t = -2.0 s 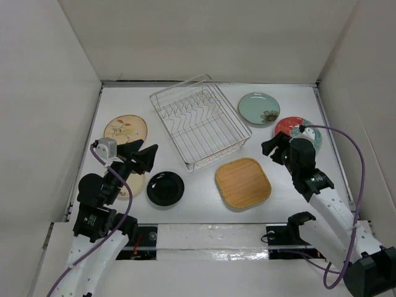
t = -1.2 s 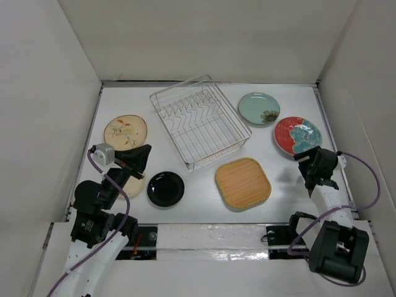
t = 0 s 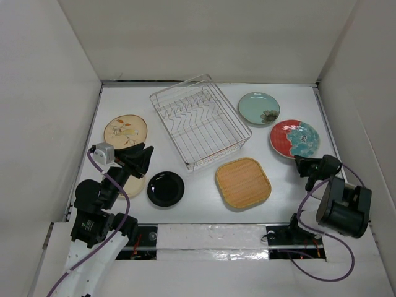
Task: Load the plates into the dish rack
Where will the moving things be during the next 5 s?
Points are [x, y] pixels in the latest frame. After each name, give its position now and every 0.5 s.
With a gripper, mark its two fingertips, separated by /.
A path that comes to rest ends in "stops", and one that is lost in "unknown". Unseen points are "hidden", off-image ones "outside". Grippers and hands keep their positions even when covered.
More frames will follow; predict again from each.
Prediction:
red and teal plate: [295, 139] [304, 127] [250, 81] [214, 86] [220, 83] [216, 87] [212, 93] stops
robot's right gripper: [296, 156]/[296, 156] [307, 143]/[307, 144] [262, 89]/[262, 89] [230, 79]/[231, 79] [234, 74]/[235, 74] [226, 78]/[227, 77] [217, 85]/[220, 84] [253, 75]/[253, 75] [276, 113]/[284, 123] [269, 116]/[271, 121] [274, 120]/[274, 120]

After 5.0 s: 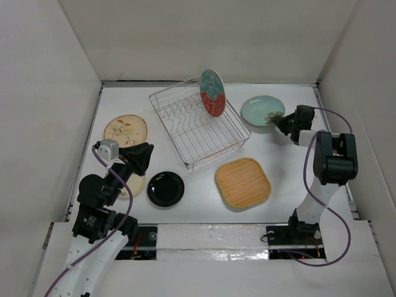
pale green flower plate: [263, 111] [248, 65] [200, 71] [207, 84] [206, 88] [207, 92] [208, 96] stops
square woven bamboo plate: [243, 183] [243, 183] [243, 183] [243, 183] [243, 183] [243, 183] [243, 183] [243, 183] [243, 183] [241, 184] [234, 184]
robot's right gripper: [274, 120]/[274, 120] [273, 75]/[273, 75] [219, 71]/[219, 71] [221, 80]/[221, 80] [218, 83]/[218, 83] [216, 88]/[216, 88] [209, 91]/[222, 88] [228, 98]/[228, 98] [259, 161]/[271, 166] [252, 167]/[265, 174] [246, 177]/[249, 178]

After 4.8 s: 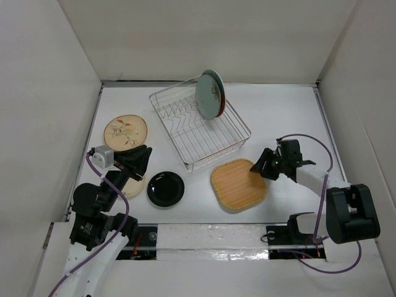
square woven bamboo plate: [239, 184] [226, 184] [216, 191] [212, 170] [212, 109] [212, 90] [207, 96] [202, 95] stops
robot's left gripper: [146, 145]/[151, 147] [147, 145]/[151, 147] [147, 145]/[151, 147] [147, 145]/[151, 147] [147, 145]/[151, 147] [147, 145]/[151, 146] [148, 144]/[152, 146] [148, 144]/[152, 145] [146, 137]/[154, 138] [134, 129]/[144, 123] [108, 142]/[113, 133]
robot's right gripper: [250, 171]/[257, 175] [241, 178]/[245, 180] [240, 178]/[241, 179] [222, 176]/[223, 176] [224, 82]/[225, 81] [220, 81]/[221, 81] [211, 86]/[212, 86] [200, 90]/[211, 87] [193, 87]/[209, 83] [215, 143]/[216, 143] [216, 157]/[226, 153]

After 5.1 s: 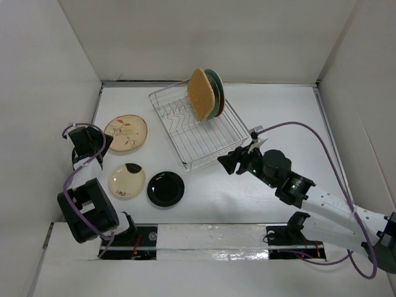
beige bird-pattern plate: [126, 132] [126, 132] [127, 130] [123, 129] [122, 121] [132, 107] [144, 110] [157, 116] [172, 106] [187, 95] [190, 92]
robot's left gripper: [106, 145]/[111, 136] [107, 152]/[112, 143] [112, 143]/[113, 140] [110, 141]/[110, 139] [108, 135]/[108, 134] [113, 120]/[113, 119] [128, 124]/[128, 123] [137, 129]/[137, 128] [142, 134]/[148, 130] [144, 136]/[159, 131] [163, 146]/[164, 146]
robot's right gripper: [218, 157]/[227, 153] [220, 157]/[229, 153] [222, 156]/[231, 152] [223, 154]/[232, 150] [218, 149]/[228, 145] [180, 122]/[196, 116] [164, 107]/[180, 103] [165, 111]/[168, 110] [175, 111]/[177, 111] [198, 87]/[201, 87] [200, 80]/[203, 79]

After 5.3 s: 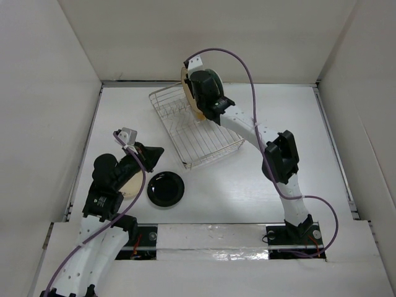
beige bird-pattern plate: [192, 90] [194, 97] [195, 102] stops
small black plate: [165, 189] [165, 189] [165, 189] [165, 189] [165, 189] [166, 189] [168, 192] [178, 161] [191, 108] [190, 96] [189, 99]
robot's left gripper: [162, 148]/[163, 148] [161, 148]/[163, 148] [162, 148]/[163, 148] [161, 147]/[162, 148] [156, 146]/[160, 147] [157, 148]/[161, 149] [156, 148]/[160, 149] [143, 143]/[147, 143] [136, 142]/[140, 143] stops
robot's right gripper: [198, 82]/[201, 81] [201, 86]/[204, 85] [196, 97]/[207, 95] [209, 101]/[209, 101] [191, 189]/[202, 186] [177, 196]/[181, 197] [184, 199]/[184, 199] [194, 171]/[194, 171] [209, 108]/[209, 108] [204, 100]/[204, 100] [204, 104]/[204, 104]

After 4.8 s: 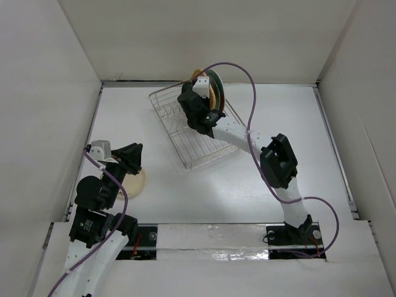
small black plate: [189, 98] [189, 99] [189, 100] [188, 105] [187, 108] [187, 108] [187, 108] [187, 108] [187, 108] [187, 108] hidden
small cream plate with dark patch: [127, 181] [127, 181] [127, 181] [127, 181] [127, 181] [127, 181] [127, 181] [127, 181] [127, 183] [133, 148] [169, 87]
robot's left gripper: [137, 143]/[141, 143] [137, 143]/[141, 143] [139, 143]/[143, 143] [139, 143]/[143, 143] [139, 143]/[143, 143] [141, 143]/[142, 143] [130, 142]/[138, 144] [130, 149]/[138, 150] [133, 150]/[141, 152] [124, 145]/[133, 147] [135, 145]/[143, 147]
robot's right gripper: [204, 104]/[204, 104] [203, 105]/[203, 105] [201, 106]/[201, 106] [197, 109]/[198, 109] [196, 120]/[201, 120] [183, 114]/[183, 114] [144, 178]/[149, 176] [141, 186]/[149, 186] [142, 180]/[142, 180] [148, 158]/[148, 158] [185, 92]/[185, 92]

